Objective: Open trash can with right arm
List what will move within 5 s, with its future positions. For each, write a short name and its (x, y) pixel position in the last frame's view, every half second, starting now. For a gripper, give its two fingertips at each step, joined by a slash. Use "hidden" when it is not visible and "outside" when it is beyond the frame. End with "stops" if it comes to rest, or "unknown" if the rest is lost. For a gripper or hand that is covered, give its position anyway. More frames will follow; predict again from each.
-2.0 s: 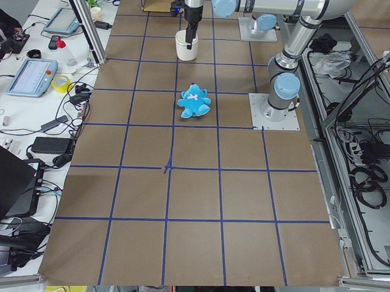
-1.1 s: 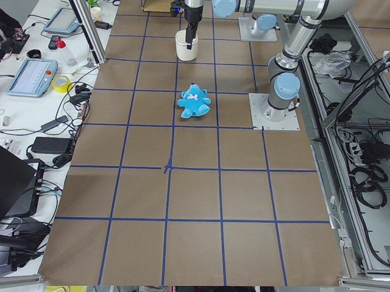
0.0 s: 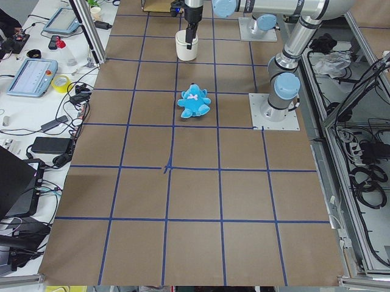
robot's right gripper: outside outside outside outside outside outside outside (189, 4)/(189, 4) (187, 18)/(187, 18) (188, 25)/(188, 25) (187, 28)/(187, 28)

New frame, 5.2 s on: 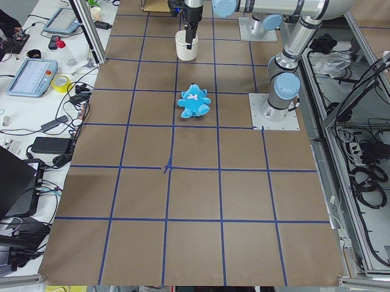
robot's right gripper: (187, 29)/(187, 29) (186, 30)/(186, 30) (187, 30)/(187, 30) (187, 31)/(187, 31) (185, 27)/(185, 26) (183, 17)/(183, 12) (185, 3)/outside outside stops

